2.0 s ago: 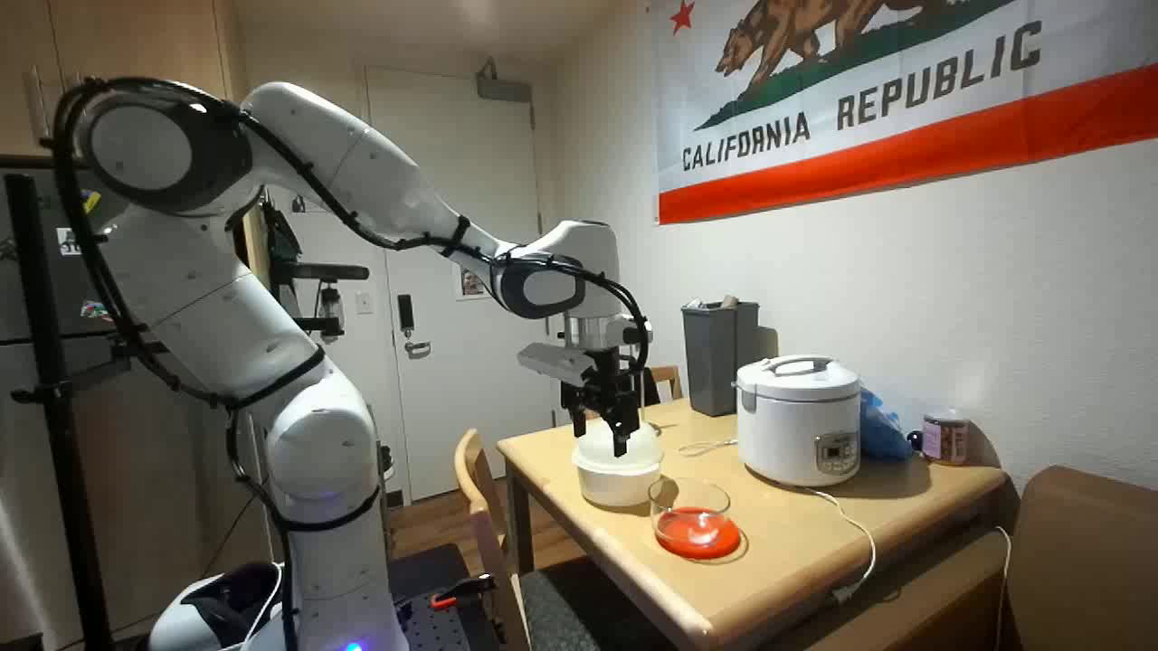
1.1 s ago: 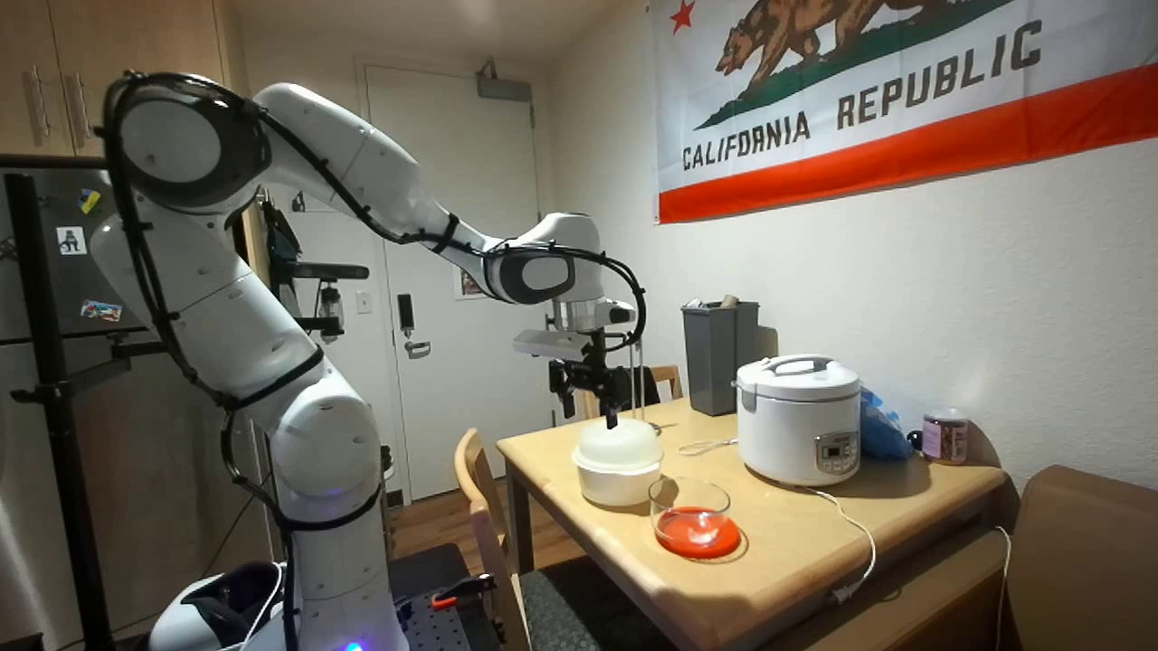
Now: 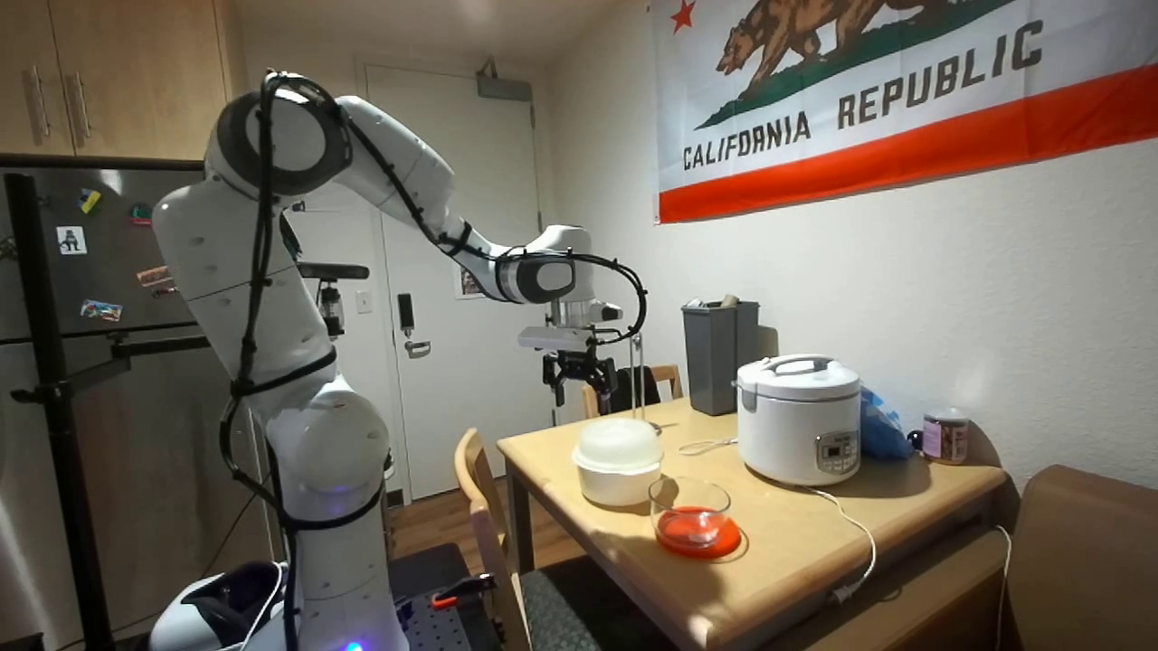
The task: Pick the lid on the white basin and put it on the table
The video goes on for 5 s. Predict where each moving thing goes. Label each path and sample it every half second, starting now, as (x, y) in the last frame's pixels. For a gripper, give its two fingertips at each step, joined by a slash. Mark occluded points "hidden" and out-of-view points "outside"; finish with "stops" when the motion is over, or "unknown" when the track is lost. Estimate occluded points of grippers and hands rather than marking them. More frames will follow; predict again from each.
gripper: (601, 411)/(563, 406) (604, 400)/(568, 396) (602, 401)/(566, 396) (599, 411)/(566, 404) (620, 417)/(589, 412) (645, 414)/(615, 410) (639, 411)/(618, 408) (629, 412)/(606, 408) (621, 432)/(598, 424) stops

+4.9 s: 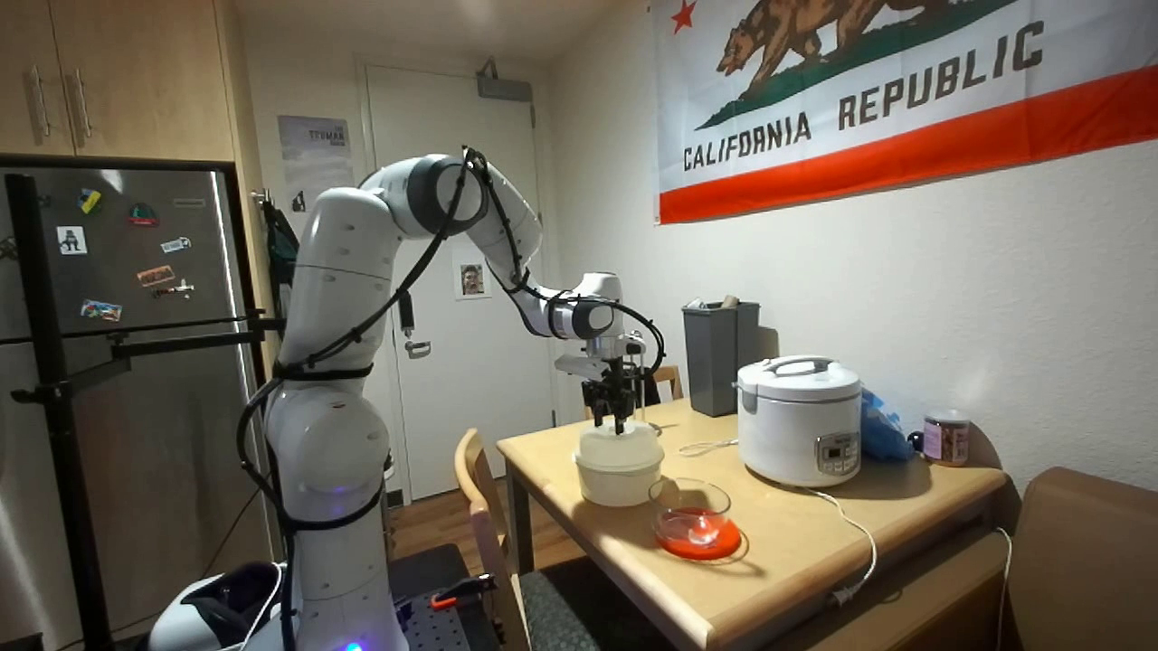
translucent white lid: (617, 445) (617, 445) (617, 445) (617, 445) (617, 445) (617, 445) (617, 445) (618, 440) (612, 426) (600, 408) (588, 395)
gripper: (620, 432)/(600, 425) (620, 429)/(599, 422) (618, 430)/(599, 423) (619, 431)/(599, 424) (620, 430)/(602, 424) (622, 432)/(604, 426) (620, 434)/(607, 429) (620, 431)/(607, 427) (620, 413)/(606, 410) (603, 397)/(589, 395) (589, 380)/(574, 382)

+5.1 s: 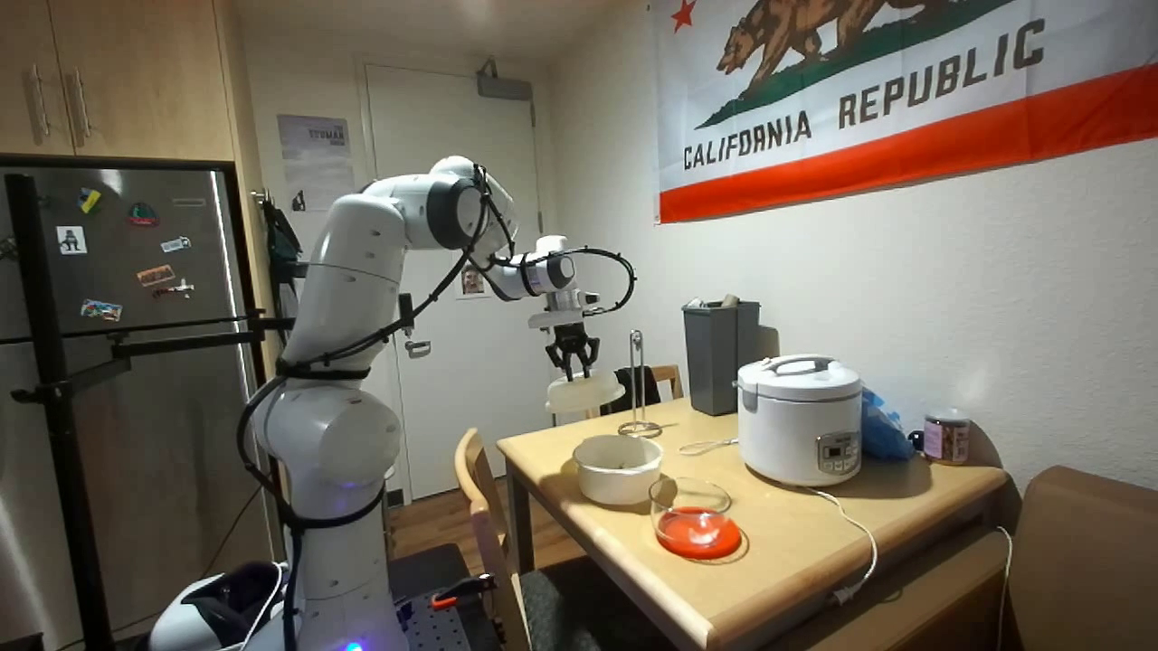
translucent white lid: (584, 392) (581, 392) (578, 392) (575, 398) (574, 414) (570, 426) (571, 431) (576, 436) stops
gripper: (586, 380)/(571, 382) (583, 380)/(568, 382) (582, 381)/(567, 383) (579, 385)/(565, 386) (580, 403)/(565, 404) (575, 414)/(560, 415) (577, 419)/(562, 420) (582, 421)/(568, 422) (587, 428)/(573, 429) (590, 429)/(572, 429) (593, 415)/(563, 416)

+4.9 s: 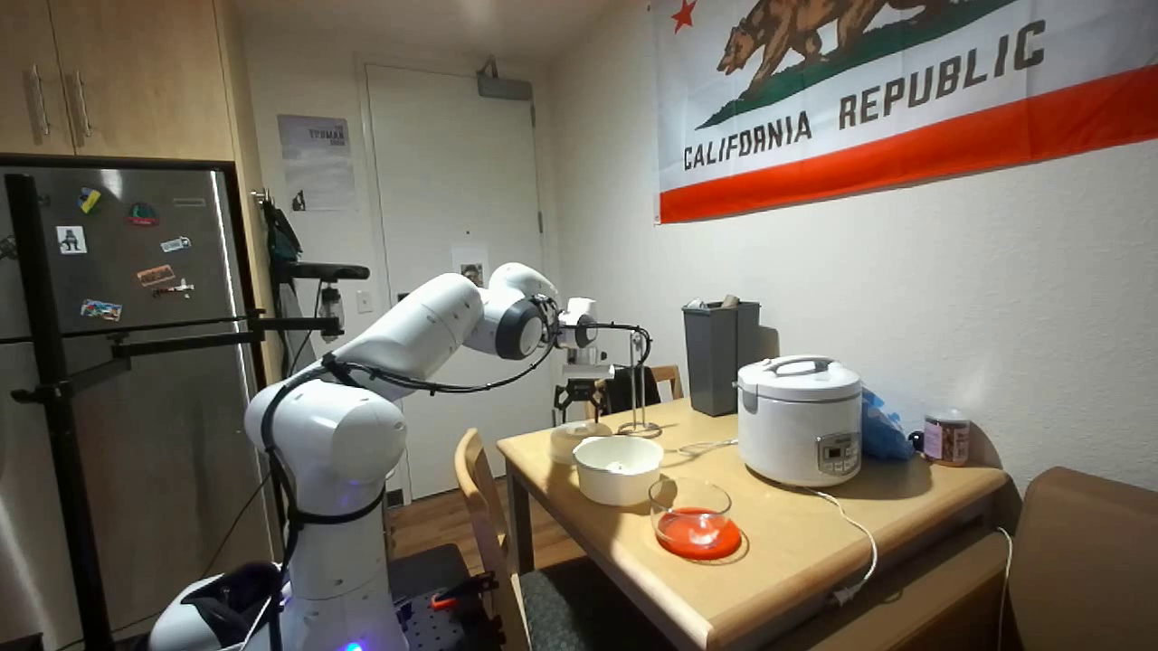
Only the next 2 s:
gripper: (594, 422)/(565, 422) (586, 392)/(556, 394) (586, 367)/(554, 371) (576, 358)/(543, 362) (564, 357)/(530, 362)

